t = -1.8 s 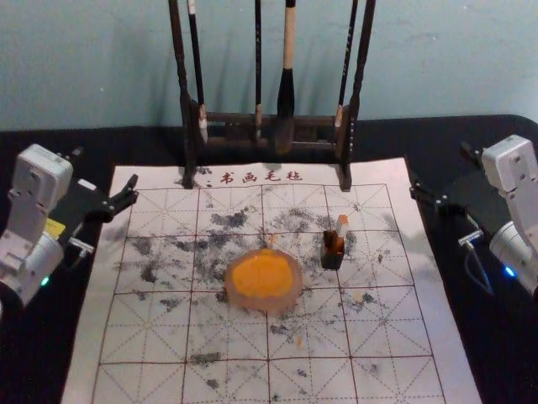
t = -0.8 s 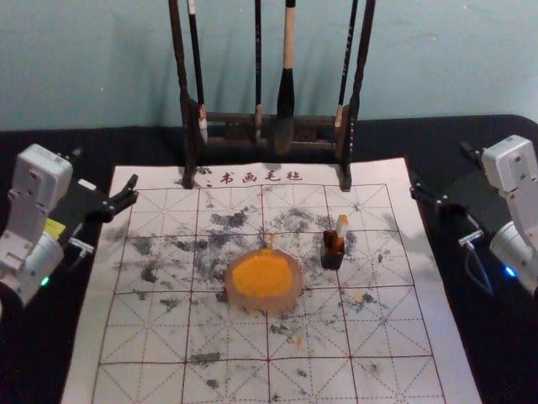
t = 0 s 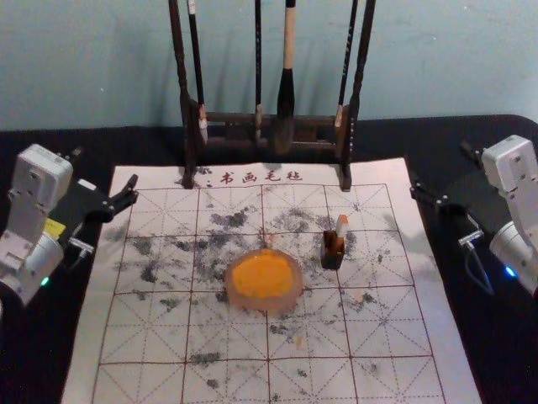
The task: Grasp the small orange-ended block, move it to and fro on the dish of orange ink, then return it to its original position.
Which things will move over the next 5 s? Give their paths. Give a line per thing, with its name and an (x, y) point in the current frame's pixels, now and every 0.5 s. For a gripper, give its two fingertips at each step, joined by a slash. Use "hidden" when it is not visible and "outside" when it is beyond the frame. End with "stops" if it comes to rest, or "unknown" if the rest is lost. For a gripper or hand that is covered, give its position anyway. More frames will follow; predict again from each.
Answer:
small orange ink block: (339, 236) (339, 236) (339, 236) (339, 236) (339, 236) (339, 236) (339, 235) (340, 234) (343, 227) (345, 201) (321, 185)
robot's right gripper: (413, 172)/(462, 144) (399, 193)/(446, 166) (352, 238)/(396, 209) (323, 230)/(368, 207) (319, 226)/(364, 204) (323, 224)/(360, 206) (334, 219)/(350, 211) (340, 217)/(346, 214) (340, 212)/(347, 208) (351, 179)/(358, 176) (316, 166)/(322, 160)

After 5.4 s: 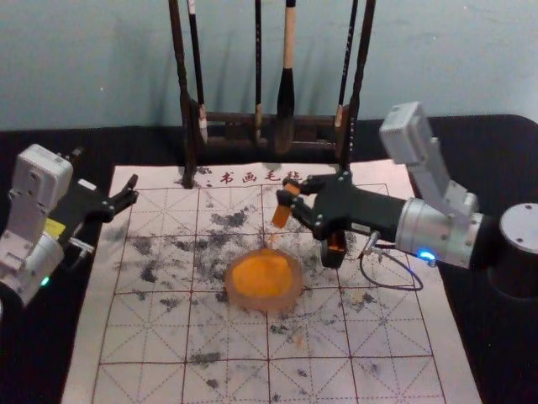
small orange ink block: (286, 205) (276, 226) (266, 247) (266, 248) (270, 247) (272, 253) (266, 264) (262, 262) (258, 256) (264, 252) (271, 255)
robot's right gripper: (279, 191)/(283, 184) (262, 215)/(266, 208) (256, 234)/(259, 227) (252, 233)/(256, 226) (260, 231)/(263, 224) (263, 238)/(266, 231) (256, 251)/(259, 244) (245, 253)/(248, 245) (245, 241)/(248, 234) (253, 236)/(256, 229) (261, 240)/(265, 233)

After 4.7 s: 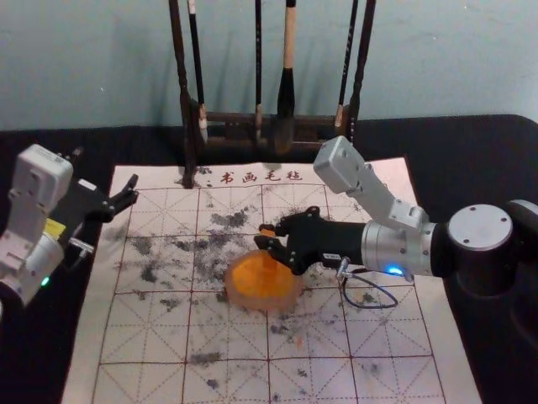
small orange ink block: (268, 251) (273, 258) (266, 265) (258, 261) (255, 256) (263, 251) (275, 255) (269, 266) (259, 267) (255, 259) (260, 252)
robot's right gripper: (257, 236)/(261, 229) (262, 244)/(265, 237) (255, 251)/(258, 244) (243, 251)/(246, 244) (242, 240)/(245, 233) (254, 234)/(257, 228) (264, 241)/(268, 234) (258, 253)/(261, 246) (246, 253)/(249, 246) (241, 243)/(244, 236) (247, 236)/(251, 230)

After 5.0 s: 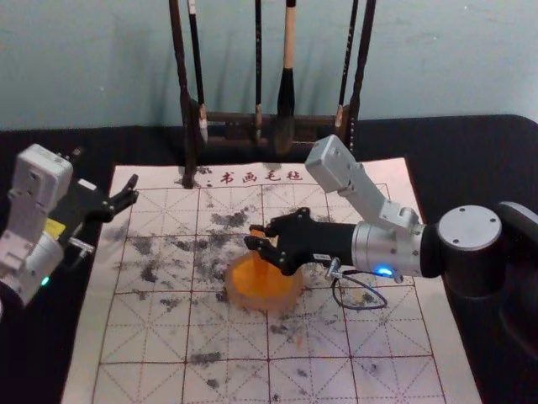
small orange ink block: (260, 252) (272, 229) (284, 206) (316, 180) (347, 187) (354, 210) (351, 220) (349, 225) (347, 228) (345, 230) (343, 231)
robot's right gripper: (247, 236)/(251, 230) (251, 237)/(255, 230) (267, 202)/(272, 196) (313, 150)/(319, 146) (349, 168)/(356, 164) (352, 194)/(359, 191) (349, 202)/(355, 199) (346, 205)/(352, 202) (344, 208)/(351, 204) (342, 210)/(349, 206) (340, 211)/(347, 208)

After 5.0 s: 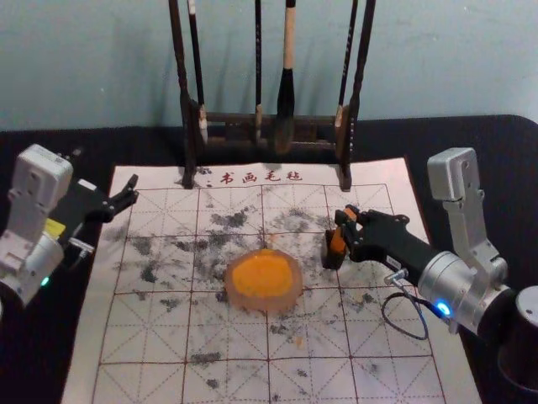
small orange ink block: (343, 231) (341, 234) (340, 238) stops
robot's right gripper: (340, 211)/(347, 208) (339, 215)/(346, 211) (337, 219)/(344, 216) (339, 224)/(346, 221) (336, 224)/(347, 219) (324, 227)/(356, 213) (324, 212)/(369, 192) (380, 180)/(432, 161) (379, 209)/(428, 188) stops

